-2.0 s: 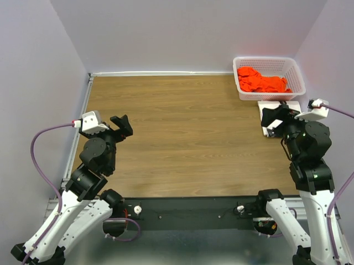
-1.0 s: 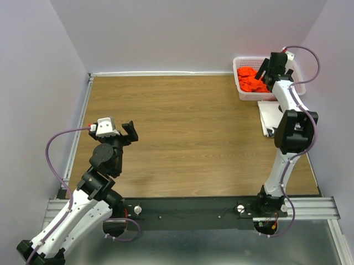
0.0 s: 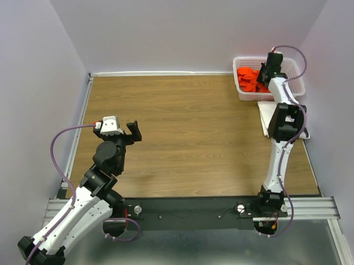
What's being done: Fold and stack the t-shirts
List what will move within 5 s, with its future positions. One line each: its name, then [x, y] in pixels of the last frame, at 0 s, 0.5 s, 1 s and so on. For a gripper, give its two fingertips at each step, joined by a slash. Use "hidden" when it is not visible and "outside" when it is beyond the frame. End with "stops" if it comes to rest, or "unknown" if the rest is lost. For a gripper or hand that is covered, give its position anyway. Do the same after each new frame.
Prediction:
orange t-shirt: [259, 81] [249, 57] [208, 96] [198, 105] [177, 133] [169, 145] [169, 144] [184, 136] [197, 129] stops
robot's left gripper: [115, 123]/[135, 121] [113, 122]/[134, 120] [113, 122]/[134, 119] [115, 121]/[135, 119] [115, 122]/[135, 119] [127, 123]/[146, 121] [130, 126]/[149, 123] [138, 128]/[156, 127] [158, 137]/[174, 137] [172, 141]/[185, 140] [182, 140]/[182, 140]
robot's right gripper: [260, 79]/[260, 79] [268, 22]/[268, 22] [207, 75]/[207, 75] [200, 80]/[200, 80] [166, 128]/[173, 127] [188, 135]/[197, 134] [188, 146]/[188, 146] [233, 109]/[233, 109] [228, 124]/[228, 124] [228, 128]/[228, 128] [228, 127]/[228, 127]

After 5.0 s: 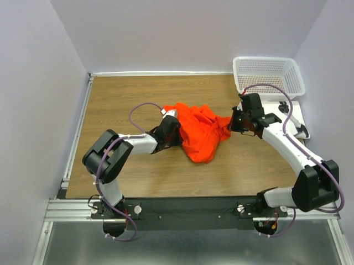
orange t-shirt: [198, 130] [177, 118] [176, 119] [187, 118] [186, 117] [185, 116] [185, 116] [184, 115] [178, 117] [174, 122] [174, 123]
robot's left gripper: [182, 140]/[182, 140] [148, 95]/[148, 95] [144, 93]/[144, 93] [155, 71]/[169, 73] [147, 107]/[162, 106] [148, 126]/[160, 124] [155, 125]/[166, 123] [154, 117]/[154, 117] [137, 106]/[137, 106] [133, 114]/[133, 114] [133, 117]/[133, 117]
robot's right gripper: [228, 127]/[228, 127] [243, 114]/[243, 114] [245, 115]/[245, 115] [239, 121]/[242, 121] [226, 123]/[232, 123] [208, 133]/[214, 133] [208, 135]/[213, 135] [206, 137]/[212, 138] [219, 123]/[225, 124] [219, 118]/[224, 119] [213, 119]/[219, 119]

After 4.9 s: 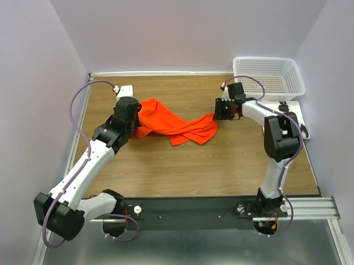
orange t-shirt: [174, 123] [174, 123] [174, 123] [174, 117] [166, 83] [168, 93] [174, 120] [174, 120] [174, 120] [173, 117] [173, 116]
robot's left gripper: [133, 117]/[133, 117] [132, 119]/[132, 119] [131, 121]/[131, 121] [130, 121]/[130, 121] [109, 44]/[109, 44] [121, 97]/[121, 97] [130, 137]/[142, 134] [134, 137]/[139, 135] [125, 140]/[128, 139] [123, 135]/[126, 134] [119, 126]/[128, 122]
robot's right gripper: [214, 119]/[219, 119] [208, 117]/[214, 115] [208, 116]/[211, 114] [211, 112]/[211, 112] [232, 39]/[232, 39] [234, 92]/[234, 92] [227, 135]/[235, 136] [223, 129]/[229, 130] [222, 126]/[226, 126] [226, 111]/[230, 113] [223, 111]/[229, 112]

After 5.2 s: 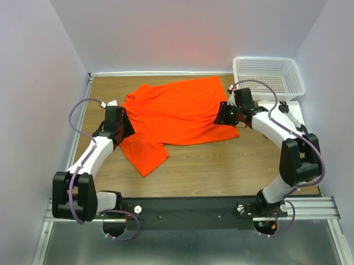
robot's left gripper: [123, 133]/[131, 130] [127, 141]/[134, 139] [123, 128]/[131, 125] [115, 130]/[126, 126] [124, 151]/[135, 147] [128, 153]/[136, 151] [131, 153]/[131, 153] [127, 147]/[127, 147] [129, 147]/[129, 147] stops
robot's right gripper: [215, 122]/[221, 123] [218, 134]/[225, 135] [215, 124]/[222, 125] [218, 121]/[229, 122] [220, 131]/[232, 133] [220, 133]/[231, 134] [220, 133]/[231, 135] [224, 136]/[235, 138] [228, 134]/[237, 139] [231, 135]/[238, 139] [234, 137]/[238, 139]

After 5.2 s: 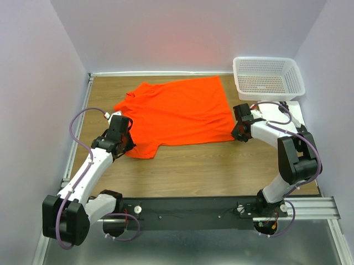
orange t-shirt: [174, 114] [175, 108] [159, 81] [164, 101] [174, 140] [176, 145] [177, 140] [178, 137] [178, 139] stops
robot's left gripper: [131, 145]/[131, 145] [120, 122]/[120, 122] [74, 56]/[74, 56] [26, 56]/[26, 56] [114, 73]/[114, 73] [131, 87]/[131, 87] [131, 93]/[131, 93] [130, 98]/[130, 98] [134, 107]/[134, 107] [133, 114]/[133, 114] [133, 115]/[133, 115]
robot's right gripper: [236, 137]/[236, 138] [234, 117]/[234, 117] [253, 65]/[253, 65] [288, 66]/[288, 66] [241, 89]/[241, 89] [234, 101]/[234, 101] [233, 99]/[233, 99] [236, 100]/[236, 100] [239, 103]/[239, 103] [240, 107]/[240, 107] [238, 114]/[238, 114]

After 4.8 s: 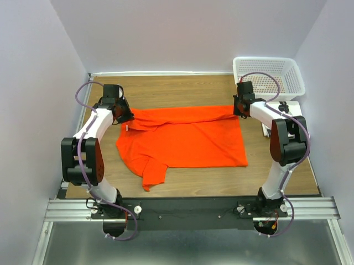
robot's left gripper: [133, 118]/[133, 118] [131, 110]/[131, 110] [132, 117]/[132, 117] [133, 112]/[133, 112] [134, 108]/[134, 108] [135, 108]/[135, 108] [135, 108]/[135, 108] [135, 108]/[135, 108] [132, 109]/[132, 109] [134, 127]/[134, 127] [137, 133]/[137, 133]
robot's right gripper: [239, 113]/[239, 113] [238, 115]/[238, 115] [233, 119]/[239, 120] [205, 108]/[211, 107] [170, 124]/[173, 122] [155, 120]/[160, 119] [151, 121]/[156, 122] [152, 121]/[152, 121] [155, 125]/[155, 125] [159, 131]/[159, 131] [165, 135]/[165, 135]

